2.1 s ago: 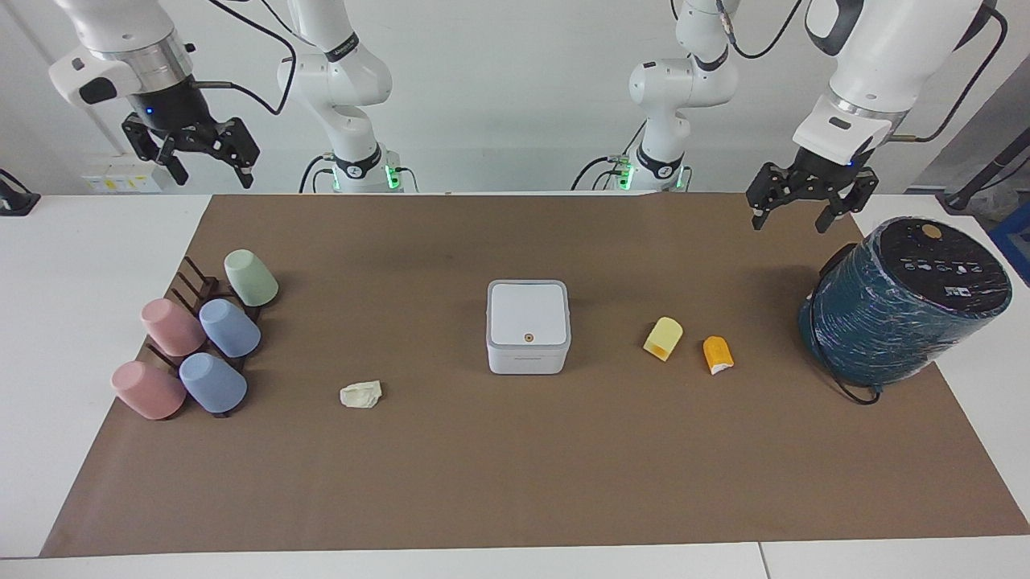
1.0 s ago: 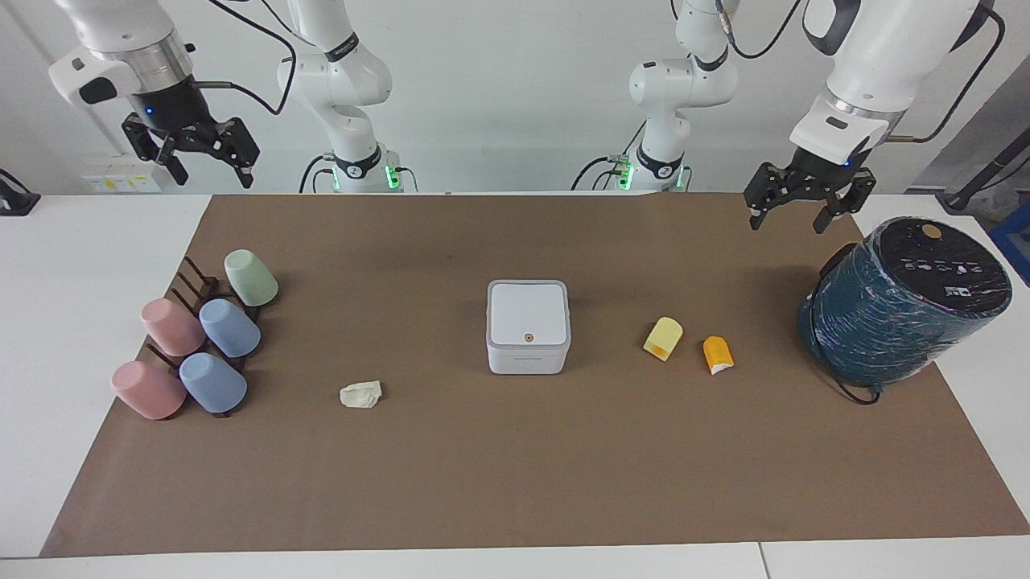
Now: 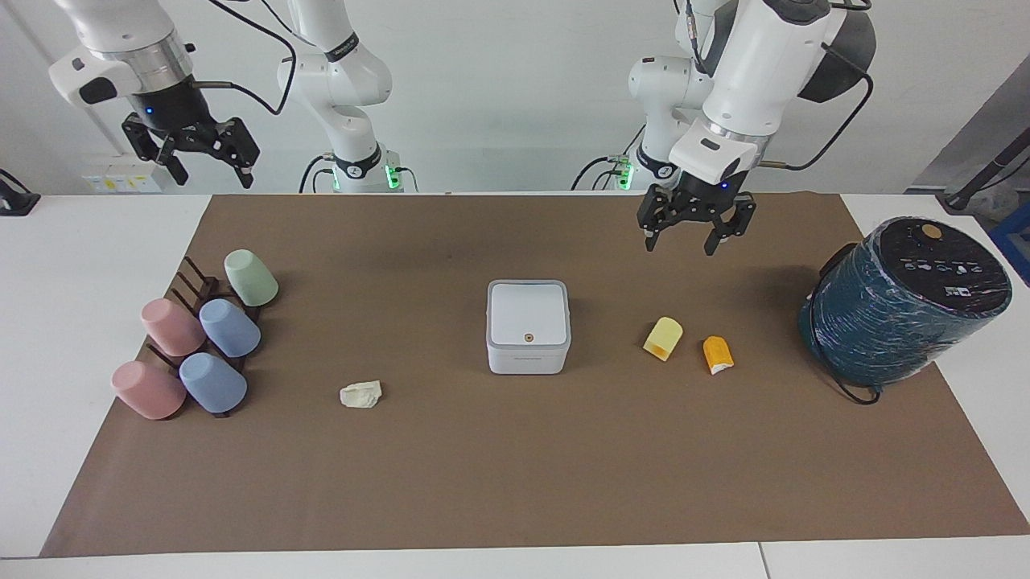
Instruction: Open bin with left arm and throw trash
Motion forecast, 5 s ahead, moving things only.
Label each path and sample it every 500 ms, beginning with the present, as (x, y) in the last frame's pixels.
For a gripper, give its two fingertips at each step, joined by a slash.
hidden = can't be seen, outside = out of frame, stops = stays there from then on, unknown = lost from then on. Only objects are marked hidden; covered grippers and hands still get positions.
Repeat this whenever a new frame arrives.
robot's left gripper: (652, 247)/(707, 251) (592, 284)/(621, 285) (573, 298)/(574, 298) (557, 313)/(557, 313) (536, 328)/(536, 328) (525, 335)/(526, 335) (525, 338)/(526, 338) stops

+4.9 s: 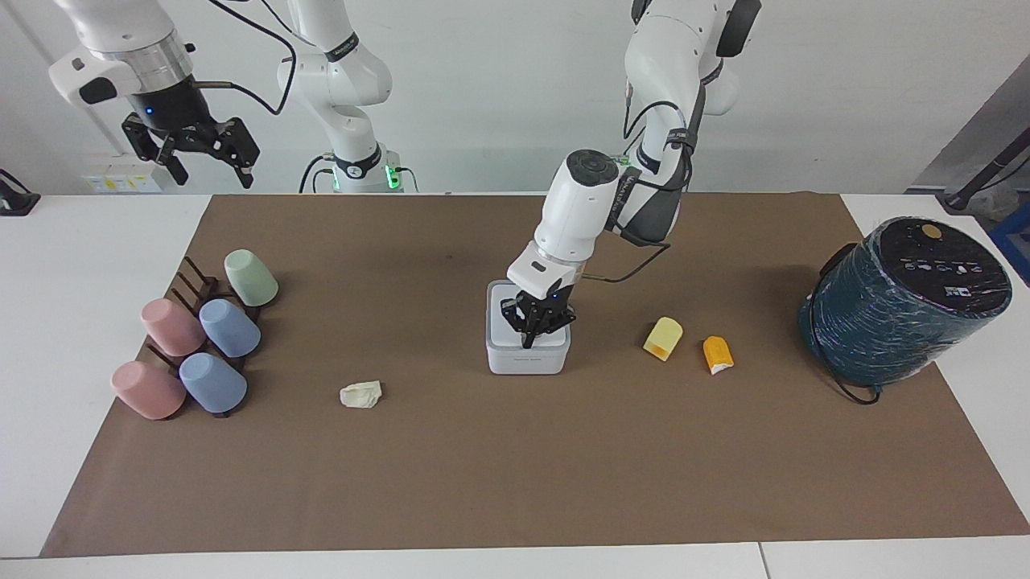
robot's left gripper: (526, 346)/(526, 346) (527, 343)/(527, 343) (534, 335)/(534, 335) (542, 314)/(543, 314) (565, 289)/(566, 289) (682, 254)/(682, 254) (800, 233)/(800, 233) (794, 219)/(795, 219) (769, 212)/(773, 212) (753, 210)/(796, 213) (749, 215)/(807, 218)
robot's right gripper: (185, 180)/(246, 184) (185, 180)/(246, 184) (185, 180)/(246, 184) (186, 180)/(247, 184) (209, 210)/(270, 210) (245, 253)/(302, 254) (275, 310)/(322, 319) (331, 353)/(370, 369) (338, 378)/(375, 393) (354, 390)/(363, 393) (353, 368)/(354, 369)

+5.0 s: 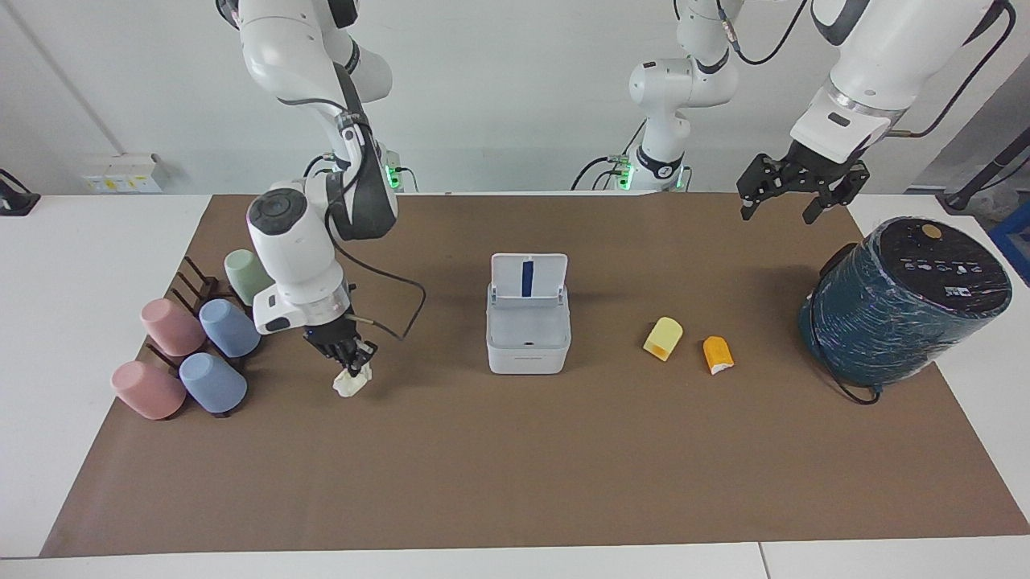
crumpled white paper: (351, 381) (394, 319) (469, 313) (510, 314) (526, 319) stops
robot's left gripper: (749, 215)/(807, 218) (751, 219)/(809, 223) (752, 223)/(810, 226) (742, 260)/(797, 262) (720, 302)/(771, 305) (715, 308)/(765, 311) (690, 319)/(740, 325) (656, 331)/(702, 342) (649, 334)/(693, 348) (647, 339)/(684, 352) (665, 349)/(669, 350)
robot's right gripper: (353, 372)/(355, 373) (390, 313)/(393, 313) (479, 308)/(481, 309) (509, 307)/(511, 308) (525, 312)/(529, 312) (508, 307)/(542, 312) (460, 318)/(506, 322) (343, 325)/(397, 328) (262, 271)/(318, 279) (243, 233)/(301, 241) (226, 217)/(283, 226)

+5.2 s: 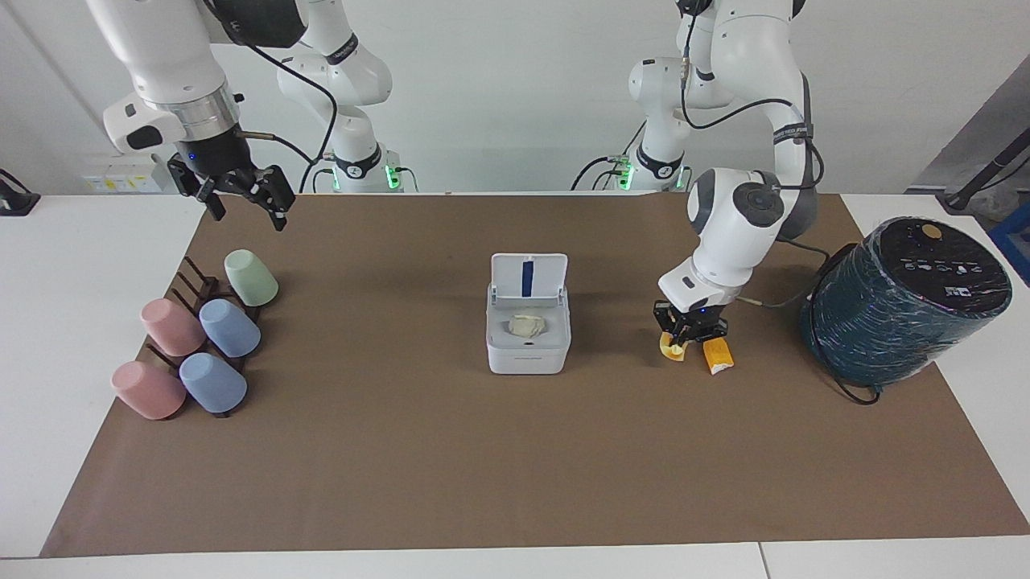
pale yellow scrap: (673, 343) (622, 323) (571, 310) (539, 308) (536, 322) (543, 335) stops
robot's left gripper: (673, 346)/(678, 347) (630, 325)/(633, 325) (578, 309)/(582, 309) (537, 307)/(540, 307) (531, 314)/(535, 314) (514, 313)/(551, 310) (569, 322)/(609, 316) (712, 351)/(750, 347) (719, 361)/(757, 358) (708, 359)/(743, 357) (705, 361)/(730, 360)
robot's right gripper: (222, 216)/(279, 226) (220, 216)/(277, 226) (218, 215)/(277, 223) (196, 203)/(254, 212) (203, 204)/(261, 212) (203, 204)/(262, 212) (197, 203)/(255, 212) (187, 188)/(245, 197) (186, 165)/(246, 173) stops

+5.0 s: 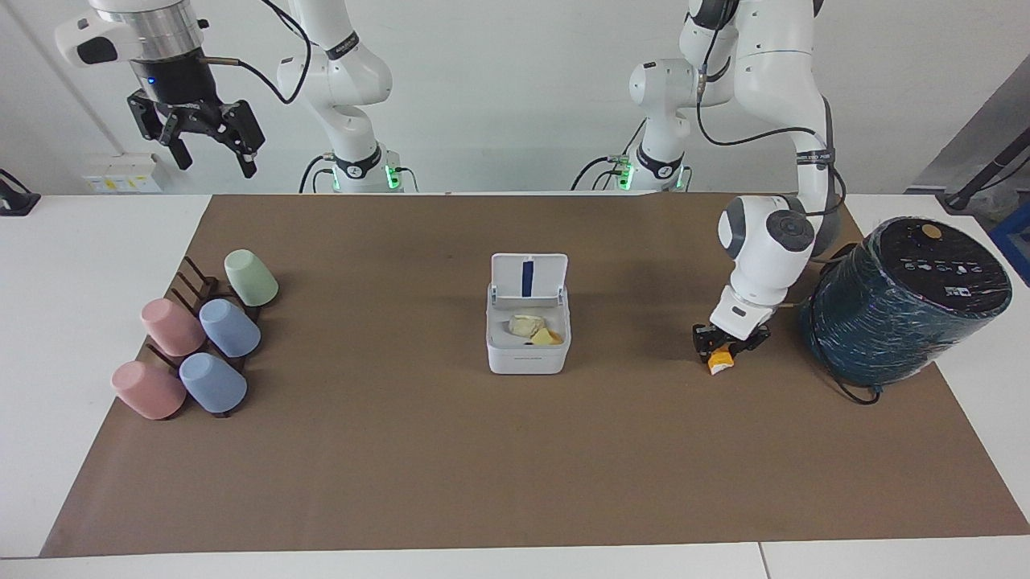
orange and white scrap: (719, 357) (724, 359) (660, 341) (573, 316) (537, 311) (524, 325) (514, 339) stops
robot's left gripper: (706, 361)/(730, 360) (712, 362)/(732, 360) (639, 343)/(659, 339) (555, 318)/(575, 313) (520, 316)/(540, 312) (510, 320)/(543, 313) (530, 320)/(565, 310) (633, 309)/(671, 297) (743, 272)/(786, 266) (750, 224)/(797, 220) (736, 230)/(792, 228)
robot's right gripper: (187, 166)/(248, 173) (187, 166)/(248, 173) (187, 166)/(248, 173) (194, 172)/(254, 180) (202, 211)/(261, 218) (208, 224)/(267, 229) (216, 229)/(274, 234) stops

